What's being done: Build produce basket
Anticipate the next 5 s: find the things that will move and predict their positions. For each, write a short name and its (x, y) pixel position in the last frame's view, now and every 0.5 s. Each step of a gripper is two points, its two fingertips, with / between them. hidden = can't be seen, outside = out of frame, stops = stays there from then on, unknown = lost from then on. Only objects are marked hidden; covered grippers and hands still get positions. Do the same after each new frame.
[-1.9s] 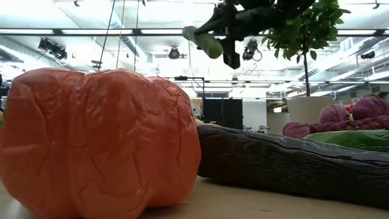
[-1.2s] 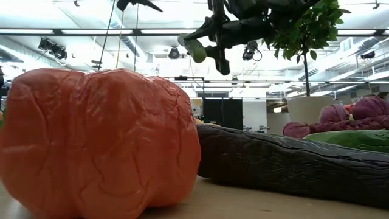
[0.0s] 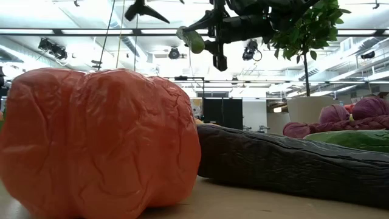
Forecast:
small green cucumber: (191, 40) (191, 40) (190, 35) (190, 34) (190, 33) (190, 32) (182, 38) (149, 53) hidden hidden hidden
robot's left gripper: (171, 23)/(185, 4) (180, 32)/(195, 14) (173, 40)/(190, 23) (174, 43)/(190, 27) (177, 41)/(193, 26) (183, 35)/(191, 27) (178, 38)/(185, 31) (152, 49)/(159, 44) (135, 59)/(152, 49) (165, 33)/(181, 13) (182, 11)/outside
robot's right gripper: (183, 31)/(185, 44) (183, 30)/(184, 42) (183, 27)/(184, 39) (184, 28)/(185, 40) (183, 23)/(183, 36) (182, 23)/(183, 36) (184, 27)/(185, 44) (187, 29)/(190, 52) (191, 42)/(196, 64) (208, 82)/(216, 94) (216, 83)/(223, 91)

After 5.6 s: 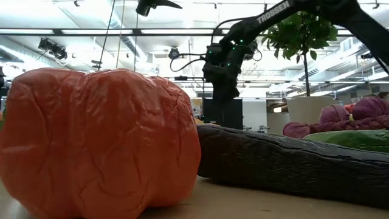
yellow oblong produce: (213, 133) (213, 133) (213, 133) (213, 133) (213, 133) (213, 133) (217, 133) (222, 133) (228, 131) (218, 111) (201, 79)
robot's left gripper: (183, 7)/outside (184, 5)/outside (184, 5)/outside (184, 2)/outside outside outside outside (185, 0)/outside (182, 10)/outside (177, 13)/outside (161, 14)/outside
robot's right gripper: (212, 104)/(218, 109) (214, 111)/(223, 116) (218, 112)/(224, 117) (220, 115)/(217, 116) (212, 121)/(206, 121) (207, 126)/(202, 123) (212, 133)/(207, 131) (219, 135)/(218, 134) (219, 127)/(220, 131) (212, 106)/(214, 111) (192, 63)/(196, 72)

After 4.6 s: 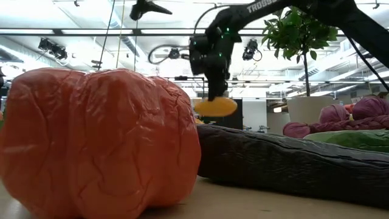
yellow oblong produce: (216, 107) (197, 74) (176, 53) (163, 47) (157, 49) hidden hidden hidden hidden hidden hidden
robot's left gripper: (172, 14)/outside (159, 13)/outside (154, 7)/outside (151, 5)/outside (151, 6)/outside (144, 9)/outside (126, 18)/outside (131, 17)/outside (109, 29)/(118, 9) (107, 28)/(118, 8) (102, 26)/(114, 4)
robot's right gripper: (209, 99)/(211, 104) (188, 58)/(192, 68) (169, 39)/(174, 52) (157, 33)/(164, 46) (151, 33)/(161, 48) (191, 56)/(199, 73) (230, 71)/(236, 88) (241, 83)/(256, 99) (192, 86)/(207, 102) (174, 104)/(192, 116) (171, 137)/(191, 144)

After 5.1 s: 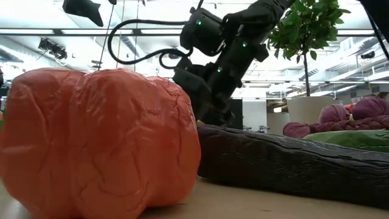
red and yellow mango: (185, 131) (181, 101) (177, 71) hidden hidden hidden hidden hidden hidden hidden hidden
robot's left gripper: (101, 26)/(114, 5) (101, 26)/(114, 5) (115, 23)/outside (143, 6)/outside (146, 8)/outside (144, 0)/outside outside outside outside (116, 21)/outside (115, 51)/(145, 32)
robot's right gripper: (174, 138)/(193, 144) (179, 128)/(191, 134) (180, 48)/(189, 63) (166, 47)/(176, 62) (163, 36)/(175, 55) (163, 36)/(174, 60) (203, 75)/(212, 96) (232, 67)/(238, 83) (278, 58)/(280, 79) (302, 44)/(304, 75) (323, 43)/(316, 75)

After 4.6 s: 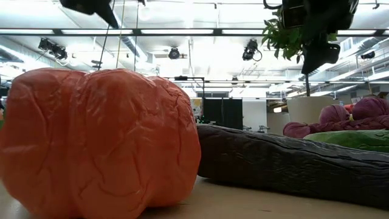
carrot with green leaves: hidden hidden hidden hidden hidden hidden hidden hidden hidden (139, 44) (133, 50)
robot's left gripper: (118, 30)/(142, 6) (113, 54)/(144, 36) (92, 71)/(124, 59) (81, 98)/(112, 88) (68, 123)/(100, 119) (67, 120)/(94, 120) (59, 141)/(86, 142) (64, 148)/(88, 147) (78, 136)/(92, 134) (134, 70)/(145, 63) (132, 57)/(139, 55)
robot's right gripper: (303, 44)/(304, 74) (322, 43)/(315, 76) (319, 41)/(312, 74) (311, 41)/(308, 73) (308, 40)/(308, 72) (303, 42)/(304, 73) (290, 46)/(297, 75) (288, 40)/(295, 72) (288, 40)/(296, 72) (282, 44)/(292, 74) (276, 43)/(289, 73)

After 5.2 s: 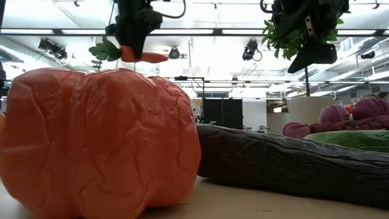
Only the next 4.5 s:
carrot with green leaves: (129, 54) (120, 65) hidden hidden hidden hidden hidden hidden hidden hidden
light green gourd: (360, 146) (360, 146) (360, 146) (360, 146) (360, 146) (360, 146) (360, 146) (360, 146) (353, 141) (322, 48)
robot's left gripper: (131, 61)/(138, 60) (121, 70)/(128, 70) (116, 77)/(130, 75) (127, 67)/(142, 58) (145, 50)/(159, 31) (148, 44)/(157, 22) (171, 27)/outside (176, 12)/outside (176, 13)/outside outside
robot's right gripper: (275, 43)/(289, 73) (273, 44)/(288, 74) (272, 45)/(287, 74) (271, 48)/(287, 76) (307, 52)/(328, 81) outside outside/(359, 117) outside/(349, 151) outside/(373, 165) (322, 44)/(315, 58)

